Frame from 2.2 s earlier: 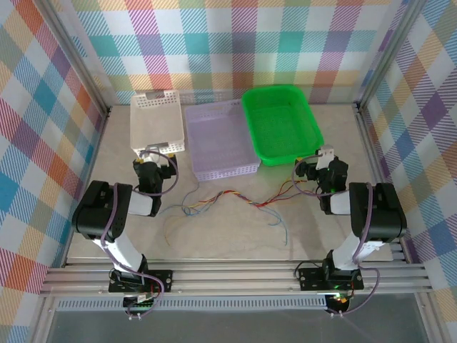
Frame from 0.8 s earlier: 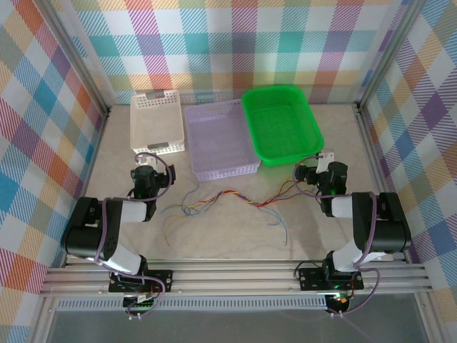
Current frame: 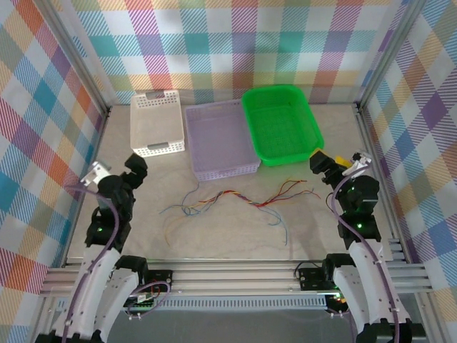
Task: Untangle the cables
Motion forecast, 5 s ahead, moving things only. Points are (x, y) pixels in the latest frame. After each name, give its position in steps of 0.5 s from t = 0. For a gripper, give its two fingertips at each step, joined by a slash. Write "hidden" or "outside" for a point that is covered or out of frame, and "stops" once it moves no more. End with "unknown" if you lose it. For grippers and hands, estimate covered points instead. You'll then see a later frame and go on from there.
red cable: (253, 198) (253, 198) (253, 198) (253, 198) (253, 198) (254, 196) (248, 199) (242, 202) (236, 205) (235, 205) (233, 202)
red cable: (246, 197) (246, 197) (246, 197) (246, 197) (246, 197) (248, 192) (241, 196) (234, 200) (228, 204) (226, 204) (225, 200)
yellow cable: (214, 202) (214, 202) (214, 202) (214, 202) (214, 202) (218, 194) (213, 196) (209, 198) (204, 200) (202, 200) (201, 196)
yellow cable: (250, 196) (250, 196) (250, 196) (250, 196) (250, 196) (250, 195) (246, 202) (242, 208) (238, 214) stops
blue cable: (228, 203) (228, 203) (228, 203) (228, 203) (228, 203) (231, 198) (224, 201) (216, 204) (209, 207) (207, 207) (207, 202)
blue cable: (222, 202) (222, 202) (222, 202) (222, 202) (222, 202) (225, 197) (221, 201) (217, 204) (213, 208) (211, 208) (211, 204)
robot's left gripper: (116, 175)/(135, 157) (135, 191)/(155, 173) (149, 205)/(173, 195) (150, 206)/(174, 195) (150, 205)/(174, 194) (151, 205)/(175, 194) (157, 207)/(179, 195) (179, 208)/(200, 198) (176, 200)/(199, 190) (167, 189)/(191, 178) (159, 181)/(182, 165)
robot's right gripper: (316, 149)/(335, 157) (261, 176)/(281, 180) (247, 201)/(272, 193) (241, 206)/(257, 195) (246, 205)/(260, 198) (252, 201)/(253, 200) (240, 214)/(240, 214) (228, 206)/(228, 205) (226, 207)/(226, 207) (226, 209)/(226, 209) (225, 204)/(226, 204)

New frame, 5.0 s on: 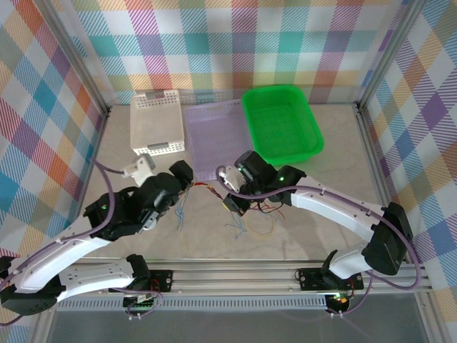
red cable: (233, 202) (235, 199) (238, 193) (241, 186) (243, 182) (238, 186) (228, 198) (226, 203) (224, 208) (222, 215) (221, 221)
red cable: (225, 200) (228, 197) (230, 186) (232, 175) (233, 168) (227, 174) (216, 186) (214, 193) (211, 199) (208, 206) (207, 212)
yellow cable: (201, 196) (208, 192) (212, 177) (216, 163) (218, 152) (212, 158) (198, 171) (192, 177) (186, 184) (181, 190) (179, 192)
yellow cable: (236, 213) (236, 212) (238, 203) (240, 194) (240, 188) (235, 194) (226, 203) (224, 208) (222, 212) (220, 218) (219, 222)
blue cable: (207, 202) (212, 202) (216, 190) (220, 179) (222, 171) (217, 177) (206, 191) (202, 196) (199, 201) (196, 205) (194, 208)
blue cable: (211, 204) (216, 202) (220, 192) (224, 182) (227, 176) (221, 182) (211, 195) (207, 200) (204, 204) (201, 209) (199, 213)
robot's left gripper: (162, 182)/(184, 166) (186, 191)/(206, 173) (159, 183)/(176, 163) (154, 181)/(173, 163) (201, 188)/(221, 171) (195, 186)/(212, 167) (187, 184)/(202, 163) (182, 184)/(193, 167) (186, 181)/(191, 172) (187, 181)/(188, 179) (185, 187)/(186, 185)
robot's right gripper: (225, 204)/(225, 203) (223, 200)/(223, 200) (226, 195)/(227, 195) (247, 178)/(247, 177) (238, 178)/(238, 177) (233, 184)/(233, 184) (223, 197)/(224, 197) (221, 206)/(221, 206) (220, 209)/(220, 209) (220, 211)/(220, 211) (229, 217)/(234, 209)

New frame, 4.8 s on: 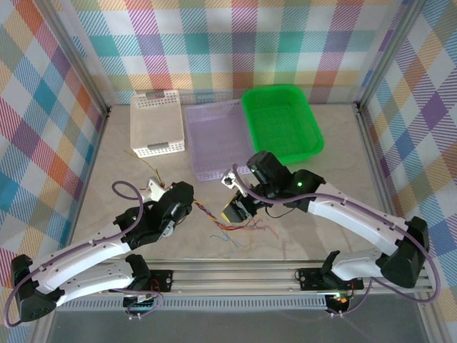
red cable: (221, 220) (221, 222) (221, 220) (221, 219) (220, 218) (221, 212) (222, 206) (218, 219) (230, 219) (233, 214) (233, 214)
red cable: (207, 212) (206, 212) (208, 211) (208, 210) (207, 209) (208, 206) (209, 203) (204, 211) (215, 209) (219, 205) (220, 204)
yellow cable: (180, 193) (177, 191) (181, 190) (181, 189) (179, 189) (179, 189) (179, 189) (177, 190) (189, 187) (194, 184) (195, 184)
yellow cable: (219, 222) (218, 223) (220, 224) (220, 224) (219, 222) (220, 216) (221, 210) (216, 220) (227, 223) (231, 221) (233, 219)
blue cable: (195, 208) (193, 208) (194, 207) (194, 206) (193, 206) (197, 205) (200, 205) (194, 209) (204, 205) (208, 202) (209, 200)
blue cable: (200, 212) (199, 213) (200, 211) (200, 210) (199, 210) (203, 209) (206, 209) (202, 214) (213, 212) (217, 208) (218, 206)
robot's left gripper: (187, 187)/(187, 185) (184, 185)/(185, 183) (187, 183)/(187, 182) (186, 183)/(187, 181) (184, 183)/(184, 181) (183, 184)/(183, 182) (183, 187)/(184, 185) (180, 187)/(181, 185) (191, 183)/(192, 182) (199, 181)/(199, 179) (199, 181)/(200, 179)
robot's right gripper: (223, 215)/(227, 209) (235, 230)/(239, 223) (227, 239)/(231, 233) (225, 237)/(228, 232) (223, 233)/(225, 231) (223, 233)/(223, 233) (246, 210)/(246, 209) (270, 201)/(271, 201) (240, 217)/(246, 209) (223, 214)/(231, 204) (223, 208)/(223, 208)

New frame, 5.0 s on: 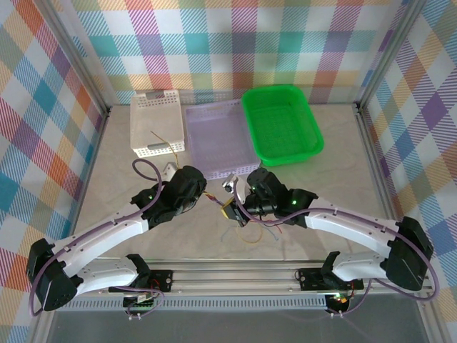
red cable: (233, 214) (236, 208) (236, 212) (237, 217) (241, 221) (242, 223) (242, 222) (238, 218) (223, 222) (232, 223) (234, 223)
red cable: (220, 204) (221, 197) (220, 204) (219, 210) (224, 215) (225, 217) (225, 215) (222, 211) (210, 221) (219, 220) (221, 220)
yellow cable: (195, 184) (194, 185) (187, 193) (183, 200) (188, 198) (190, 198) (189, 198) (185, 198) (179, 205) (186, 203) (191, 204)
yellow cable: (233, 219) (234, 214) (234, 216) (235, 219) (240, 227) (242, 230) (241, 229) (237, 224) (222, 225) (231, 225) (233, 224)
blue cable: (209, 200) (210, 197) (207, 201) (205, 205) (210, 207) (211, 208) (210, 207) (206, 205) (197, 214) (206, 214) (210, 214)
blue cable: (218, 206) (217, 200) (215, 204) (214, 209) (219, 212) (220, 213) (220, 212) (215, 209) (205, 218) (214, 218) (217, 218)
robot's left gripper: (199, 181)/(200, 179) (181, 188)/(195, 171) (168, 192)/(178, 180) (174, 187)/(174, 186) (177, 184)/(178, 183) (178, 182)/(179, 181) (178, 181)/(179, 180) (173, 183)/(174, 182) (163, 188)/(164, 187) (175, 188)/(176, 188) (183, 191)/(183, 190)
robot's right gripper: (223, 208)/(223, 208) (233, 209)/(234, 208) (233, 217)/(234, 216) (234, 218)/(235, 216) (229, 223)/(234, 214) (225, 220)/(228, 215) (224, 218)/(225, 215) (233, 199)/(233, 199) (254, 188)/(254, 188) (214, 228)/(218, 219) (195, 228)/(199, 217)

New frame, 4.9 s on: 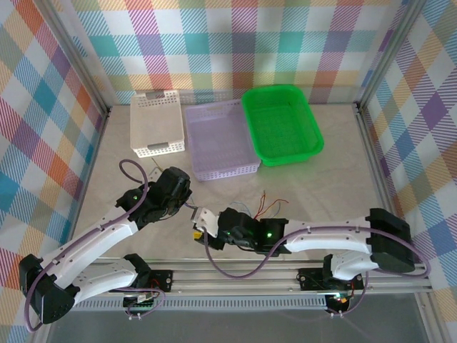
red cable: (234, 223) (235, 223) (235, 223) (235, 223) (236, 222) (234, 222) (238, 222) (244, 216) (251, 191) (257, 172) (260, 158)
red cable: (221, 220) (221, 220) (221, 220) (221, 220) (222, 219) (221, 219) (225, 217) (232, 213) (242, 197) (232, 197) (218, 202)
yellow cable: (191, 204) (191, 204) (191, 204) (191, 204) (191, 203) (191, 203) (194, 201) (196, 198) (198, 192) (188, 191) (183, 189)
yellow cable: (233, 224) (233, 224) (233, 224) (233, 224) (234, 223) (233, 223) (237, 222) (243, 221) (259, 205) (247, 201) (239, 208)
blue cable: (210, 214) (210, 214) (210, 214) (210, 214) (211, 212) (209, 212) (213, 210) (218, 206) (223, 193) (211, 193) (196, 195)
blue cable: (217, 218) (217, 218) (217, 218) (217, 218) (218, 217) (217, 217) (220, 214) (226, 210) (234, 196) (223, 195) (209, 197)
robot's left gripper: (182, 191)/(183, 190) (183, 191)/(183, 190) (183, 191)/(183, 190) (183, 191)/(183, 190) (183, 191)/(183, 190) (183, 191)/(183, 190) (186, 188)/(187, 187) (185, 189)/(186, 188) (185, 188)/(185, 188) (158, 188)/(160, 187) (141, 192)/(143, 191)
robot's right gripper: (195, 231)/(200, 219) (195, 211)/(197, 208) (202, 206)/(205, 203) (198, 223)/(203, 211) (197, 216)/(203, 205) (200, 208)/(201, 206) (207, 203)/(207, 202) (223, 192)/(223, 192) (267, 166)/(267, 166) (308, 152)/(309, 152) (336, 143)/(337, 143)

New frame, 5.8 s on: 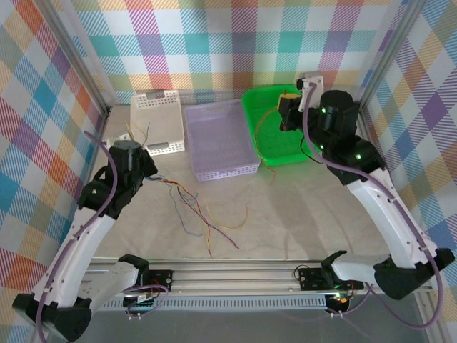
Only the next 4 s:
red cable: (264, 134) (265, 128) (265, 123) (265, 122) (268, 130) (279, 131) stops
robot's left gripper: (141, 157)/(143, 156) (139, 160)/(141, 160) (140, 160)/(141, 159) (142, 160)/(143, 160) (143, 161)/(145, 160) (145, 161)/(146, 160) (146, 161)/(148, 161) (149, 162)/(150, 161) (150, 162)/(152, 162)
robot's right gripper: (282, 97)/(283, 97) (272, 62)/(273, 62) (292, 51)/(292, 51) (287, 101)/(287, 101) (292, 126)/(293, 126) (303, 129)/(303, 129) (297, 132)/(300, 133) (295, 130)/(302, 131) (262, 117)/(274, 118)

